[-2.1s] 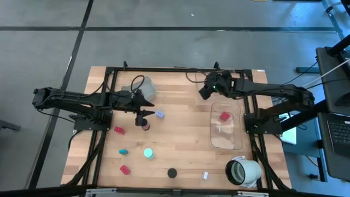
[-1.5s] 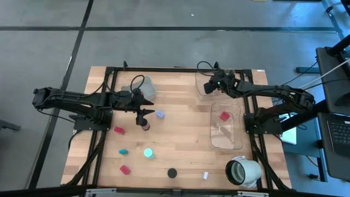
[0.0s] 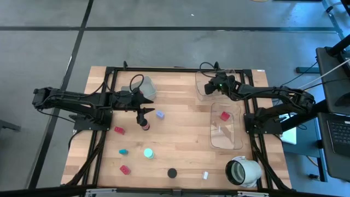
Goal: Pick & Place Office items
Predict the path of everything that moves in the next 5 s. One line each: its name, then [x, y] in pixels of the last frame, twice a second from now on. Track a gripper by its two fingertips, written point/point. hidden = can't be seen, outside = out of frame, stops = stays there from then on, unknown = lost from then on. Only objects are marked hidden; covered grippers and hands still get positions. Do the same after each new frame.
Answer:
lavender block: [160, 114] [160, 114] [160, 114] [160, 114] [160, 114] [160, 114] [160, 114] [160, 114] hidden [177, 107] [182, 106]
robot's left gripper: [154, 103]/[155, 109] [154, 103]/[155, 109] [160, 110]/[160, 119] [164, 115]/[163, 124] [164, 113]/[162, 121] [163, 113]/[159, 120] [162, 112]/[158, 118] [162, 112]/[159, 116] [165, 109]/[163, 113] [179, 98]/[179, 103] [184, 103]/[185, 109]
robot's right gripper: [209, 81]/[217, 79] [206, 77]/[215, 72] [200, 86]/[209, 80] [197, 92]/[206, 84] [197, 92]/[206, 84] [197, 92]/[205, 84] [197, 92]/[205, 84] [197, 92]/[205, 84] [197, 91]/[205, 84] [191, 102]/[197, 92] [187, 111]/[191, 99]

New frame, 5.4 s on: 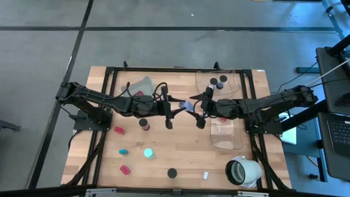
lavender block: [186, 106] [186, 108] [196, 138] [216, 163] [216, 163] [216, 163] [216, 163] [216, 163] [216, 163] hidden [216, 163]
robot's left gripper: [185, 101]/[186, 107] [185, 101]/[185, 104] [185, 105]/[185, 106] [183, 104]/[183, 107] [169, 100]/[170, 107] [165, 105]/[166, 112] [164, 108]/[165, 114] [164, 112]/[164, 118] [163, 113]/[163, 119] stops
robot's right gripper: [186, 111]/[190, 98] [186, 112]/[190, 99] [186, 111]/[190, 98] [188, 117]/[192, 105] [192, 133]/[193, 121] [195, 157]/[192, 143] [193, 164]/[193, 153] [193, 165]/[196, 155] [193, 174]/[193, 159] [203, 184]/[199, 170] [207, 183]/[200, 173]

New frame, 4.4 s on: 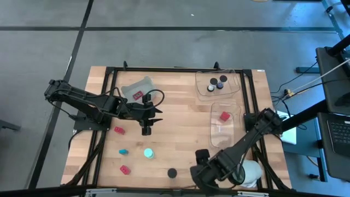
small white block: hidden hidden hidden hidden hidden [187, 126] [184, 121] [175, 122] [172, 123] [171, 124] [168, 123]
robot's left gripper: [162, 113]/[162, 119] [161, 113]/[162, 119] [161, 113]/[162, 119] [161, 113]/[161, 119] [161, 112]/[161, 117] [162, 114]/[162, 119] [166, 117]/[165, 126] [171, 117]/[169, 129] [170, 119]/[169, 126] [170, 123]/[169, 126] [169, 123]/[168, 125]
robot's right gripper: [202, 183]/[198, 168] [207, 184]/[201, 173] [208, 179]/[200, 170] [205, 175]/[202, 171] [203, 171]/[202, 169] [190, 133]/[191, 130] [188, 122]/[189, 120] [177, 123]/[178, 120] [174, 124]/[175, 120] [173, 124]/[175, 121] [175, 133]/[178, 124]

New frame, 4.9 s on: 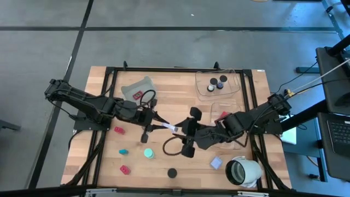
small white block: [170, 127] [164, 107] [152, 88] [146, 84] [144, 87] [141, 91] [141, 94] [142, 96] hidden [142, 97] [142, 97]
robot's left gripper: [169, 124]/[168, 127] [164, 106]/[164, 108] [149, 84]/[150, 86] [143, 86]/[145, 87] [142, 88]/[143, 90] [138, 92]/[139, 93] [137, 92]/[139, 94] [139, 85]/[142, 88] [149, 93]/[151, 96] [150, 106]/[150, 110] [149, 113]/[149, 117]
robot's right gripper: [173, 134]/[175, 126] [191, 124]/[196, 112] [201, 108]/[208, 98] [202, 106]/[208, 96] [201, 106]/[208, 96] [201, 106]/[208, 96] [201, 106]/[208, 96] [202, 116]/[207, 106] [198, 135]/[202, 123] [203, 163]/[200, 147] [210, 174]/[205, 160]

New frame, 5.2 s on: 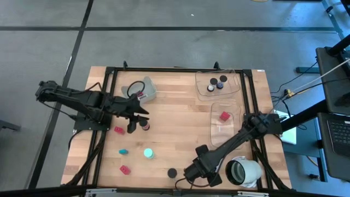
robot's right gripper: [212, 174]/[207, 160] [216, 172]/[209, 159] [219, 170]/[212, 157] [217, 169]/[211, 157] [215, 166]/[210, 158] [217, 170]/[214, 158] [221, 169]/[219, 156] [220, 168]/[218, 158] [217, 168]/[216, 160] [203, 159]/[202, 151] [202, 142]/[202, 133]

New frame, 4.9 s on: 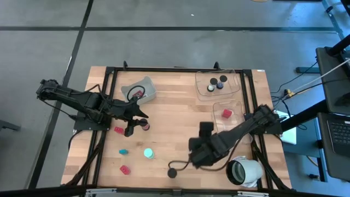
robot's left gripper: [148, 118]/[148, 123] [148, 118]/[148, 123] [148, 118]/[148, 123] [148, 118]/[148, 123] [148, 118]/[148, 123] [148, 118]/[148, 123] [148, 119]/[147, 124] [148, 119]/[148, 124] [151, 116]/[150, 121] [150, 112]/[150, 120] [141, 119]/[141, 128]
robot's right gripper: [200, 145]/[201, 136] [213, 126]/[218, 120] [226, 125]/[232, 119] [228, 127]/[233, 121] [224, 131]/[229, 126] [224, 130]/[229, 125] [221, 132]/[227, 126] [221, 134]/[229, 127] [207, 118]/[214, 110] [188, 117]/[195, 108] [174, 122]/[178, 112]

